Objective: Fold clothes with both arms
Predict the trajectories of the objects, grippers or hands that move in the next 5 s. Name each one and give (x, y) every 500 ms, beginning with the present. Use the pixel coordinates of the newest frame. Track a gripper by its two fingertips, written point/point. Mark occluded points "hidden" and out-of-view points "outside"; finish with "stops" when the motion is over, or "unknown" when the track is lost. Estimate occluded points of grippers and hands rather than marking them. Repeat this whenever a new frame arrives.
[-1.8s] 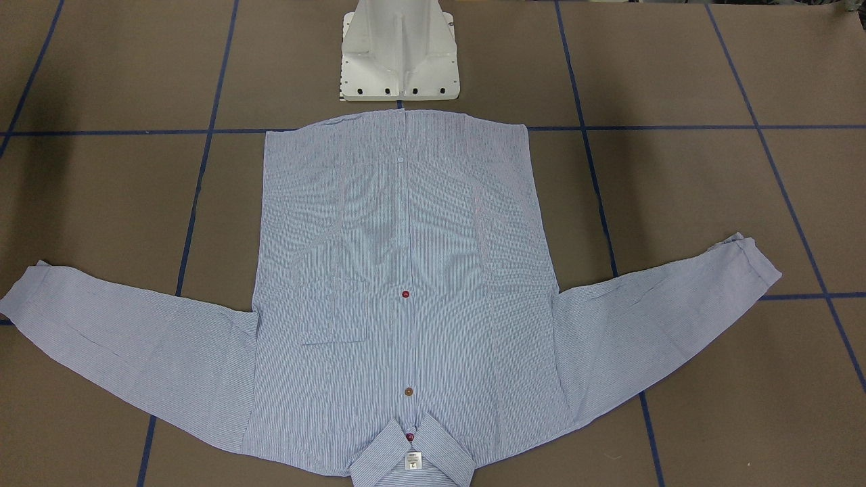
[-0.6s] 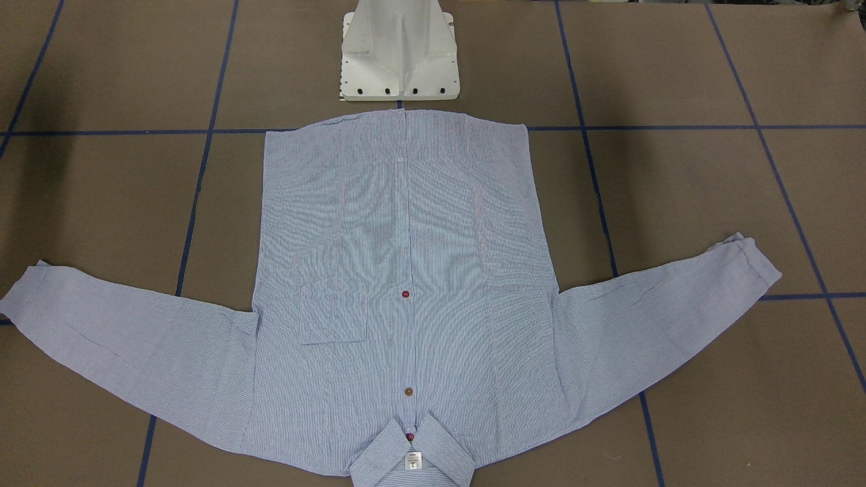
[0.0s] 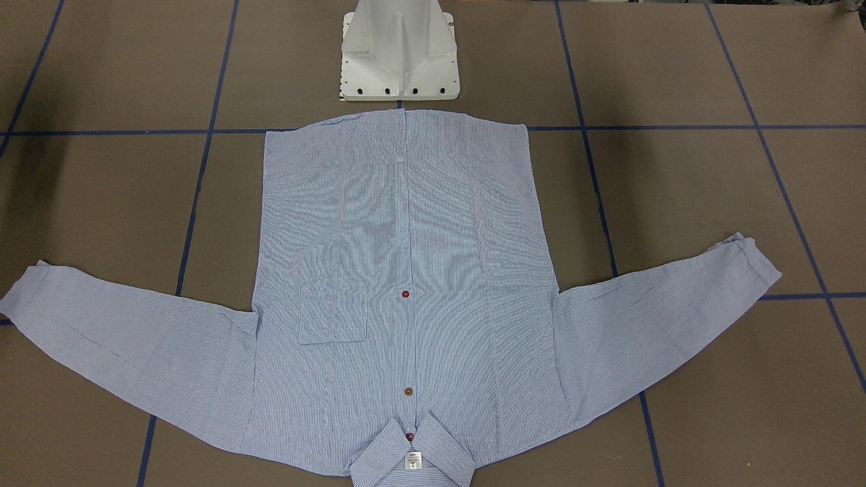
robot's right gripper: outside outside (26, 262)/outside (44, 268)/(2, 260) (47, 271)/(8, 261) (51, 277)/(17, 265) (52, 278)/(19, 264) (51, 276)/(26, 266) (48, 275)/(38, 270) (51, 275)/(49, 274) (83, 276)/(80, 275)

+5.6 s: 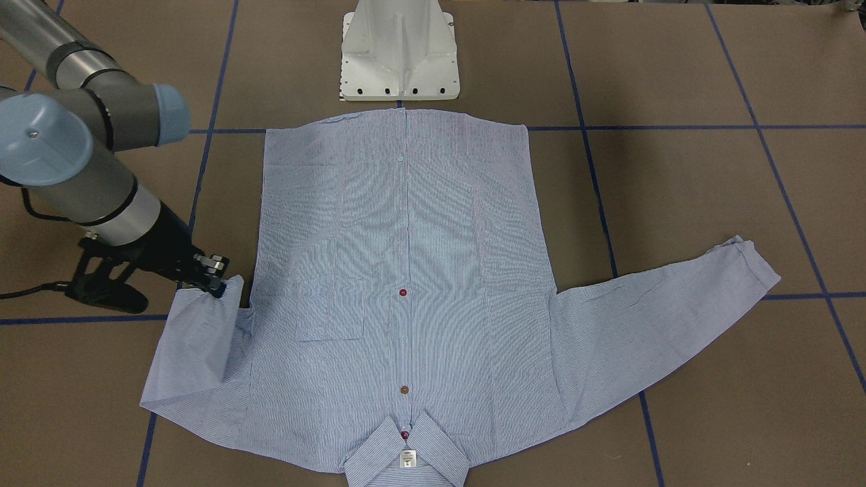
light blue striped shirt: (422, 306) (432, 305) (440, 302) stops
robot's left gripper: outside outside outside outside outside outside outside outside/(863, 199) outside/(840, 238) (825, 262)/(782, 254) (779, 249)/(744, 247)
robot's right gripper: (219, 294)/(215, 293) (358, 312)/(355, 311) (436, 306)/(433, 305) (461, 292)/(458, 291) (461, 296)/(457, 295) (453, 309)/(449, 308) (491, 316)/(464, 313) (492, 316)/(439, 308) (392, 315)/(345, 305) (316, 313)/(274, 299) (299, 313)/(258, 298)

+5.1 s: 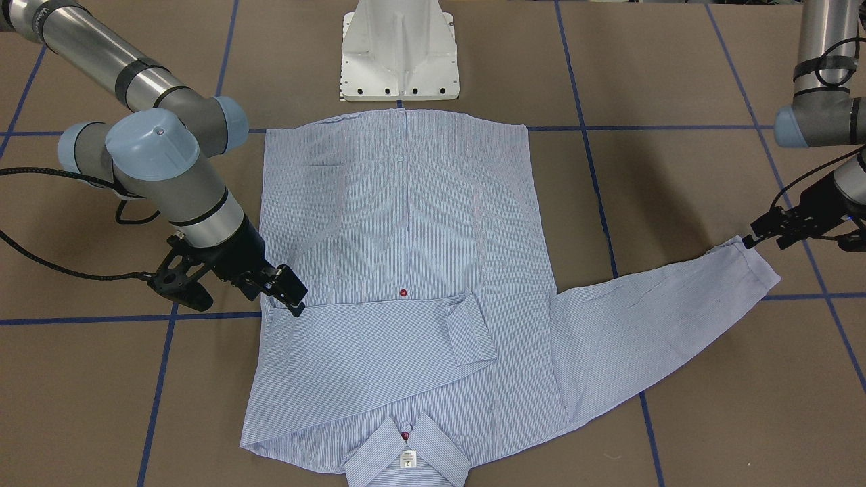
light blue striped shirt: (444, 300) (444, 300) (444, 300) (444, 300) (443, 300) (442, 300) (435, 300) (422, 298) (408, 296) stops
robot's left gripper: (778, 246)/(745, 245) (773, 245)/(748, 245) (759, 244)/(739, 243) (754, 244)/(739, 244) (743, 245)/(743, 245) (721, 230)/(720, 230) (640, 247)/(640, 247) (474, 246)/(474, 246) (375, 261)/(374, 262) (357, 257)/(357, 257) (334, 273)/(333, 273)
robot's right gripper: (299, 312)/(258, 298) (299, 309)/(257, 295) (294, 308)/(253, 294) (292, 302)/(251, 289) (289, 301)/(248, 288) (259, 290)/(220, 277) (194, 288)/(154, 274) (147, 293)/(109, 276) (133, 295)/(96, 277) (129, 295)/(92, 277) (125, 296)/(88, 278)

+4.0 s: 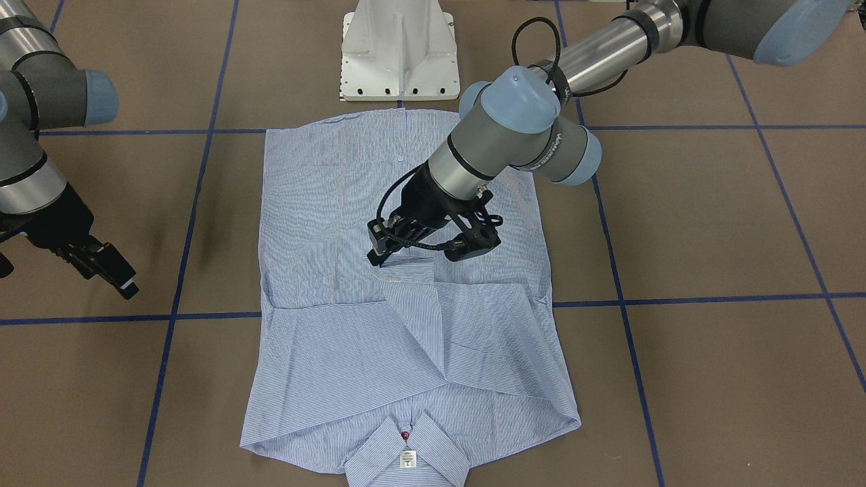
robot's left gripper: (373, 261)/(373, 261) (356, 257)/(356, 257) (333, 274)/(333, 274) (325, 268)/(323, 268) (304, 259)/(287, 260) (304, 249)/(279, 249) (370, 224)/(348, 221) (446, 199)/(427, 192) (485, 180)/(467, 173) (488, 175)/(470, 167) (495, 178)/(477, 170)
robot's right gripper: (133, 295)/(96, 277) (128, 295)/(92, 277) (125, 296)/(88, 278) (123, 296)/(86, 278) (119, 296)/(83, 276) (119, 287)/(83, 268) (175, 232)/(136, 221) (245, 172)/(209, 164) (270, 141)/(241, 130) (275, 138)/(250, 126) (282, 137)/(259, 126)

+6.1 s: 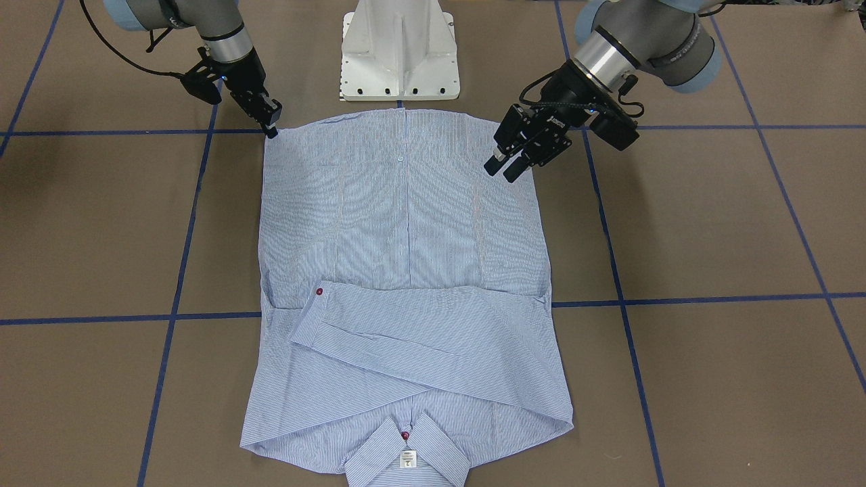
light blue striped shirt: (406, 296) (406, 296) (406, 296) (406, 296) (406, 296) (406, 296) (406, 296) (406, 295) (406, 294) (403, 282) (399, 264)
robot's left gripper: (506, 180)/(488, 173) (533, 170)/(517, 165) (548, 144)/(532, 145) (529, 124)/(514, 128) (522, 118)/(507, 124) (526, 124)/(513, 130) (527, 126)/(514, 132) (520, 129)/(519, 130) (518, 123)/(518, 123) (521, 94)/(521, 94) (513, 74)/(513, 74)
robot's right gripper: (273, 138)/(273, 137) (274, 134)/(274, 134) (276, 130)/(276, 130) (275, 130)/(275, 129) (275, 130)/(274, 130) (274, 130)/(274, 130) (270, 131)/(269, 131) (269, 132)/(269, 131) (270, 130)/(269, 130) (262, 105)/(261, 105) (252, 102)/(251, 102)

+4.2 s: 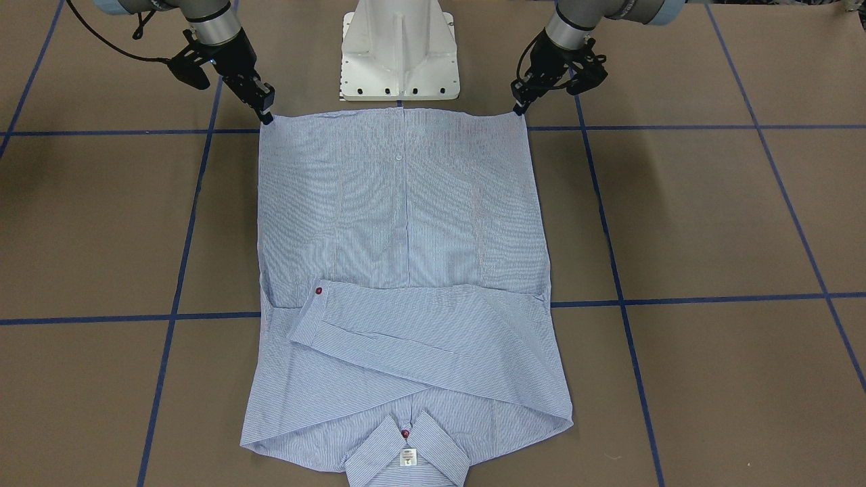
light blue striped shirt: (406, 294) (402, 276) (399, 268) (400, 281) (400, 293) (401, 306) (402, 319) (403, 332) (403, 339) stops
robot's left gripper: (517, 115)/(517, 115) (522, 81)/(522, 81) (513, 85)/(513, 85) (532, 112)/(532, 112) (554, 143)/(554, 143) (545, 202)/(545, 202) (565, 250)/(564, 250) (573, 287)/(573, 287) (580, 329)/(580, 329) (582, 361)/(582, 361) (583, 375)/(582, 375)
robot's right gripper: (269, 124)/(268, 124) (259, 98)/(259, 97) (245, 110)/(244, 110) (239, 136)/(239, 136) (242, 179)/(242, 178) (223, 225)/(222, 224) (217, 268)/(216, 267) (214, 303)/(213, 302) (212, 348)/(212, 348) (215, 372)/(214, 371) (223, 387)/(222, 386)

